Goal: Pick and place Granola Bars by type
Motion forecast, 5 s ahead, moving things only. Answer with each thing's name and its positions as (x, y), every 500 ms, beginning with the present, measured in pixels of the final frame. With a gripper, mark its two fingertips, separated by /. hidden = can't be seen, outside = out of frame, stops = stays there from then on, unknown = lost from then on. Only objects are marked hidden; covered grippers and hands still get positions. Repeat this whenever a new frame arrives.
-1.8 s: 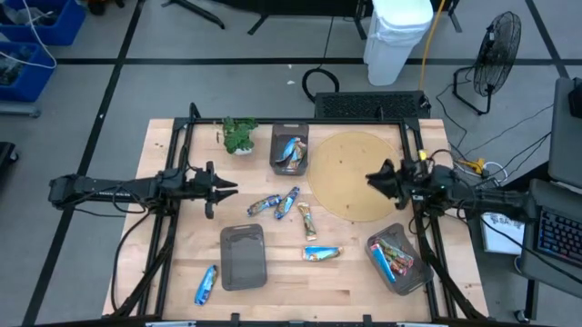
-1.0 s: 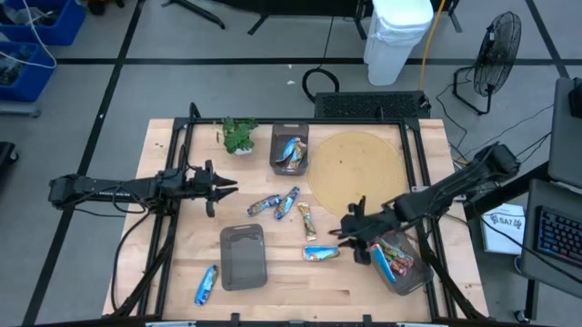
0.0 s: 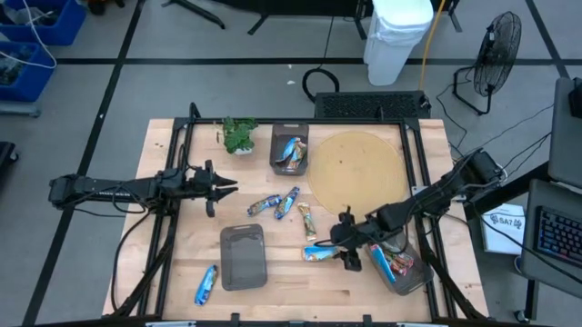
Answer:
light blue granola bar: (322, 253) (319, 255) (316, 257) (305, 246) (301, 209) (301, 180) (301, 163) (302, 158) stops
robot's left gripper: (238, 183)/(238, 189) (238, 183)/(238, 189) (238, 183)/(238, 189) (237, 180)/(238, 185) (236, 175)/(236, 181) (249, 162)/(252, 175) (283, 159)/(285, 177) (300, 154)/(305, 173) (294, 142)/(303, 158) (295, 143)/(302, 157) (298, 147)/(298, 147)
robot's right gripper: (333, 256)/(332, 242) (330, 261)/(329, 249) (328, 255)/(328, 254) (316, 244)/(316, 244) (311, 210)/(311, 210) (307, 179)/(307, 179) (309, 162)/(309, 162) stops

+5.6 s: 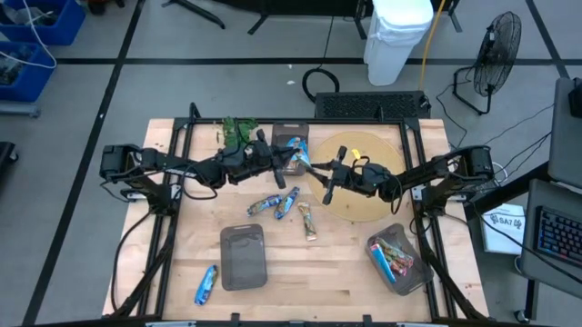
light blue granola bar: (301, 154) (299, 152) (293, 150) (279, 152) (270, 153) (269, 153) (271, 160) (264, 193) (264, 184) (261, 146) (275, 131)
robot's left gripper: (299, 148)/(299, 148) (298, 147)/(298, 147) (288, 141)/(288, 141) (271, 144)/(271, 144) (262, 144)/(262, 144) (262, 144)/(262, 144) (265, 151)/(265, 151) (261, 182)/(261, 182) (262, 176)/(262, 176) (252, 132)/(252, 133) (271, 118)/(271, 118)
robot's right gripper: (307, 167)/(309, 163) (308, 173)/(313, 161) (330, 184)/(333, 171) (356, 184)/(358, 172) (368, 184)/(370, 172) (369, 191)/(369, 179) (367, 193)/(367, 184) stops

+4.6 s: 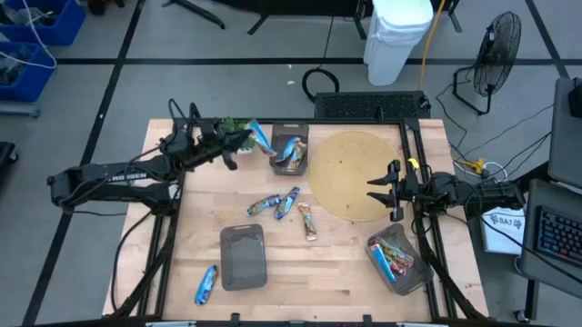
light blue granola bar: (260, 137) (279, 129) (282, 138) (284, 146) (285, 152) (282, 152) (280, 152) (280, 152) (282, 153) (284, 153) (288, 155)
robot's left gripper: (252, 129)/(252, 129) (276, 117)/(276, 117) (290, 133)/(290, 133) (286, 132)/(286, 132) (287, 143)/(287, 143) (281, 141)/(281, 141) (277, 138)/(278, 139) (278, 137)/(279, 138) (282, 139)/(283, 140) (279, 137)/(284, 141) (281, 140)/(291, 148)

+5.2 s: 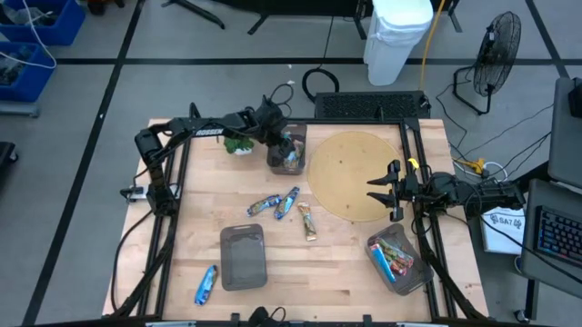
robot's left gripper: (285, 142)/(294, 150) (289, 145)/(297, 152) (302, 145)/(306, 153) (304, 168)/(301, 187) (278, 190)/(275, 210) (257, 185)/(256, 204) (256, 187)/(255, 205) (256, 187)/(255, 205) (253, 181)/(254, 198) (245, 179)/(245, 198) (237, 181)/(237, 198)
robot's right gripper: (367, 194)/(366, 185) (367, 194)/(366, 185) (367, 194)/(366, 185) (367, 194)/(366, 185) (366, 194)/(366, 185) (366, 194)/(366, 185) (367, 193)/(367, 184) (367, 180)/(368, 174) (368, 182)/(368, 176) (355, 189)/(355, 182) (324, 214)/(324, 205)

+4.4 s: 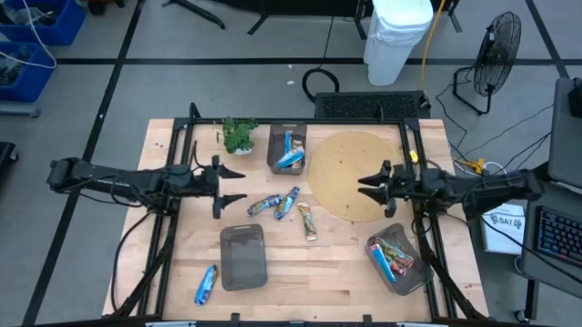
gold granola bar: (307, 221) (307, 221) (307, 221) (307, 221) (307, 221) (307, 222) (305, 219) (302, 214) (299, 209) (320, 192) (338, 192)
robot's left gripper: (246, 176)/(247, 195) (238, 181)/(238, 199) (234, 183)/(234, 201) (228, 184)/(228, 201) stops
robot's right gripper: (360, 187)/(360, 180) (330, 209)/(330, 201) (318, 226)/(321, 219) (315, 229)/(319, 223) (307, 231)/(311, 224) (308, 231)/(312, 225) (306, 230)/(308, 226) (305, 227)/(305, 227) (306, 213)/(306, 213) (329, 198)/(329, 198) (345, 197)/(345, 197)

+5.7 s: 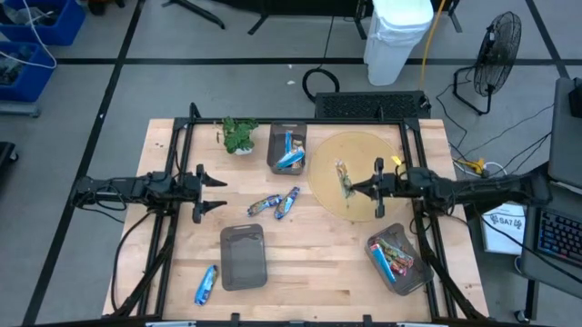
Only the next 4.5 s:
gold granola bar: (344, 179) (346, 166) (346, 167) (346, 167) stops
robot's left gripper: (227, 185)/(227, 203) (227, 185)/(227, 203) (227, 182)/(226, 200) (222, 174)/(221, 193) (226, 172)/(227, 188) (247, 169)/(249, 185) (290, 161)/(296, 179) (330, 154)/(333, 170) (345, 157)/(349, 172) (339, 149)/(347, 163)

